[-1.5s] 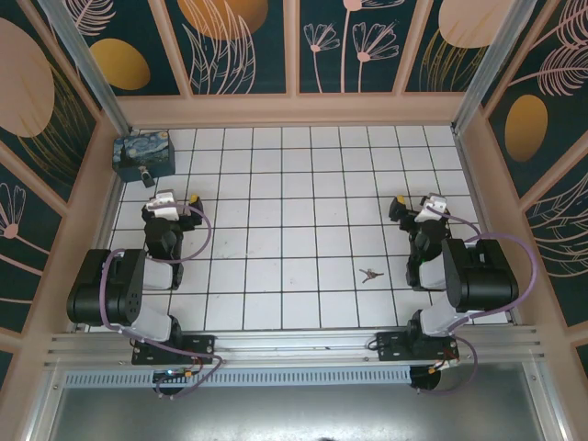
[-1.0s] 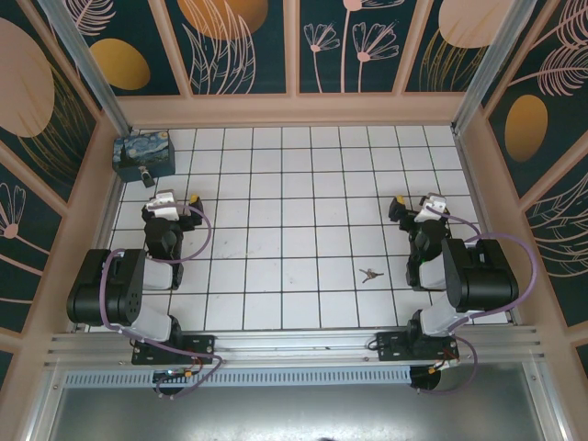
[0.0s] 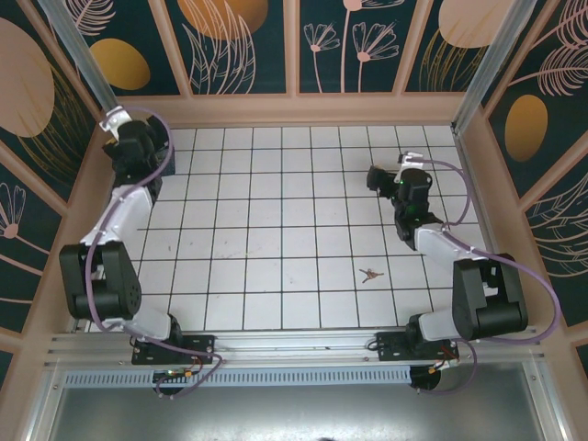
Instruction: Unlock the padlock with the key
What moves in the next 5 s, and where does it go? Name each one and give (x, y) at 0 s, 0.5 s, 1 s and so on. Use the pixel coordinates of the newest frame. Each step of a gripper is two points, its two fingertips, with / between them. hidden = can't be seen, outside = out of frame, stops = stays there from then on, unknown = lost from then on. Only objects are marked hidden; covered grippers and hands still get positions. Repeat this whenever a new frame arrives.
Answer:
Starry Night tin box: (144, 156) (144, 156) (144, 156) (173, 166) (209, 178) (243, 199) (255, 207) (257, 207) (258, 207) (289, 202) (291, 203)
small black padlock: hidden hidden (147, 179) (171, 187) (200, 197) (230, 217) (242, 227) (242, 227) (244, 227) (287, 226) (288, 230)
robot's left gripper: (117, 139)/(147, 121) (105, 134)/(128, 115) (93, 146)/(112, 125) (120, 151)/(133, 132) (171, 152)/(187, 139) (227, 189)/(247, 176) (222, 205)/(245, 198) (221, 204)/(245, 198) (225, 206)/(248, 202) (259, 211)/(281, 208) (251, 202)/(276, 200)
robot's right gripper: (377, 168)/(406, 173) (331, 186)/(358, 184) (304, 205)/(329, 198) (290, 219)/(314, 210) (295, 211)/(319, 202) (306, 212)/(330, 211) (279, 222)/(299, 227) (270, 210)/(288, 217) (267, 206)/(285, 214) (300, 191)/(318, 201) (314, 195)/(333, 204)

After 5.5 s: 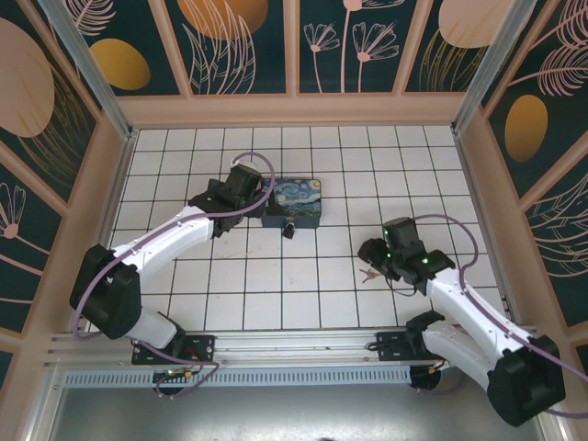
bunch of small keys: (370, 275) (370, 275) (370, 275) (370, 275) (369, 276) (365, 271) (356, 255) (348, 245) (341, 240) (332, 239) (329, 239)
robot's left gripper: (222, 188)/(255, 196) (263, 215)/(290, 221) (329, 257)/(348, 261) (340, 266)/(358, 268) (342, 272)/(356, 271) (336, 274)/(347, 271) (339, 261)/(348, 258) (339, 249)/(346, 241) (330, 243)/(334, 233) (330, 233)/(332, 221) (328, 233)/(330, 221)
robot's right gripper: (363, 252)/(376, 261) (373, 270)/(382, 276) (372, 269)/(378, 273) (371, 270)/(374, 272) (369, 270)/(375, 273) (367, 262)/(367, 262) (357, 244)/(357, 245) (347, 237)/(347, 238) (339, 236)/(339, 236) (329, 235)/(330, 235) (329, 233)/(329, 233)

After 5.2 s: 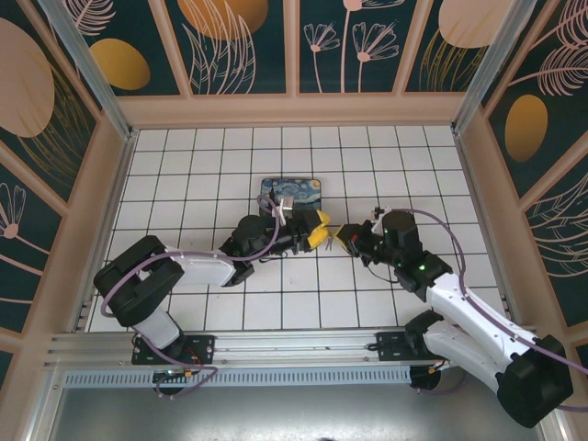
robot's left gripper: (327, 230)/(329, 219) (326, 230)/(329, 222) (324, 232)/(329, 226) (323, 233)/(327, 228) (323, 233)/(326, 229) (320, 233)/(323, 230) (321, 231)/(322, 229) (320, 230)/(321, 229) (319, 232)/(320, 231) (319, 233)/(320, 232) (314, 231)/(316, 229)
robot's right gripper: (335, 233)/(335, 233) (337, 233)/(337, 233) (334, 229)/(334, 230) (332, 231)/(332, 231) (332, 231)/(332, 231) (332, 231)/(332, 231) (332, 231)/(332, 231) (331, 230)/(333, 233) (334, 223)/(339, 227) (332, 235)/(336, 233) (323, 239)/(326, 235)

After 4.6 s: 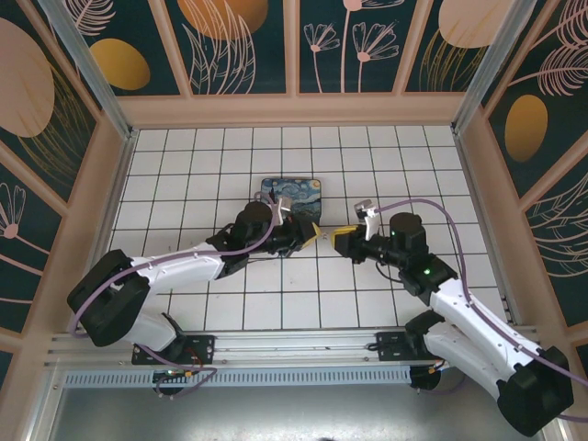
bunch of small keys: (323, 235) (321, 234) (321, 232) (320, 229) (322, 233) (326, 239) (327, 240) (324, 235) (320, 231) (317, 227) (315, 226)
robot's left gripper: (318, 233)/(320, 231) (314, 230)/(316, 228) (315, 231)/(317, 229) (314, 231)/(314, 230) (316, 233)/(317, 233) (323, 237)/(323, 237) (323, 237)/(323, 237) (319, 236)/(319, 236) (301, 222)/(308, 223) (303, 219)/(309, 219) (303, 218)/(308, 218)
robot's right gripper: (330, 236)/(334, 233) (323, 238)/(326, 235) (320, 235)/(323, 231) (325, 229)/(329, 225) (331, 214)/(334, 212) (334, 226)/(334, 224) (328, 236)/(329, 234) (327, 238)/(327, 238) (329, 231)/(329, 231) (318, 223)/(318, 223) (316, 223)/(316, 223)

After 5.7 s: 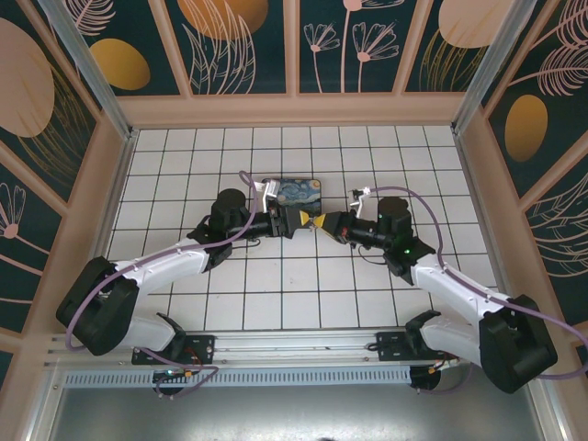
bunch of small keys: (311, 225) (308, 225) (308, 225) (311, 227) (314, 235) (311, 235) (312, 235) (322, 231) (332, 227) (342, 223) (343, 226)
robot's left gripper: (303, 218)/(308, 217) (304, 217)/(307, 216) (305, 217)/(306, 217) (305, 222)/(305, 222) (308, 227)/(308, 227) (309, 224)/(309, 224) (301, 222)/(309, 221) (273, 236)/(292, 233) (281, 229)/(300, 229) (282, 232)/(297, 234) (285, 232)/(294, 234)
robot's right gripper: (316, 222)/(316, 222) (313, 223)/(313, 223) (312, 222)/(313, 222) (320, 218)/(325, 223) (317, 225)/(319, 226) (314, 228)/(314, 228) (315, 229)/(315, 229) (335, 224)/(335, 224) (343, 221)/(343, 221) stops

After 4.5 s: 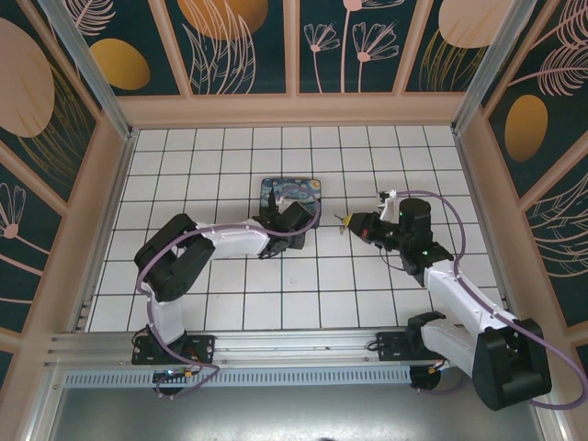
bunch of small keys: (342, 223) (343, 226) (342, 234) (330, 245) (317, 238) (312, 232) (311, 231) (309, 231) (308, 230) (305, 228) (304, 226)
robot's left gripper: (282, 232)/(297, 233) (284, 232)/(294, 234) (297, 234)/(306, 236) (297, 222)/(304, 217) (303, 221)/(308, 214) (300, 220)/(305, 213) (298, 221)/(302, 214) (298, 221)/(302, 214) (298, 220)/(302, 213) (296, 219)/(300, 212) (295, 217)/(299, 209)
robot's right gripper: (345, 220)/(345, 220) (346, 223)/(346, 223) (349, 230)/(349, 230) (332, 242)/(332, 242) (320, 235)/(320, 235) (317, 228)/(317, 228) (315, 224)/(315, 224) (313, 225)/(313, 225) (312, 225)/(312, 225) (310, 224)/(310, 224) (308, 221)/(308, 221)

